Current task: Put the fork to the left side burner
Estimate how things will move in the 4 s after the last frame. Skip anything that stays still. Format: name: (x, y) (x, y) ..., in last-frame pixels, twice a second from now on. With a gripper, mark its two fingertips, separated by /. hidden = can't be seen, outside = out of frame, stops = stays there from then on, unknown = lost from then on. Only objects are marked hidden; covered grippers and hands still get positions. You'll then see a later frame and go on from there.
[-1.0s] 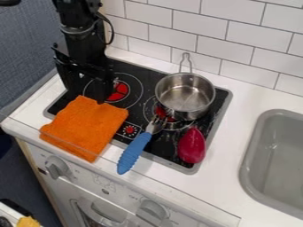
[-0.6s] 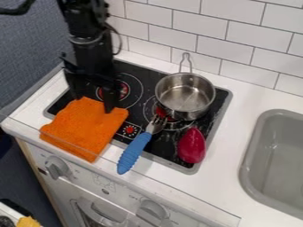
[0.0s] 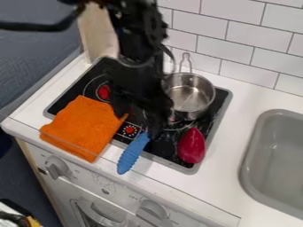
fork with blue handle: (139, 145) (140, 145) (141, 142) (143, 139) (129, 100) (111, 77) (107, 76) stops
black robot gripper: (119, 117)/(153, 137) (123, 141)/(153, 162) (124, 145)/(148, 163) (124, 148)/(143, 164) (111, 110)/(129, 123) (95, 85)/(112, 96) (91, 82)/(110, 93) (90, 80)/(112, 92) (89, 80)/(113, 91)

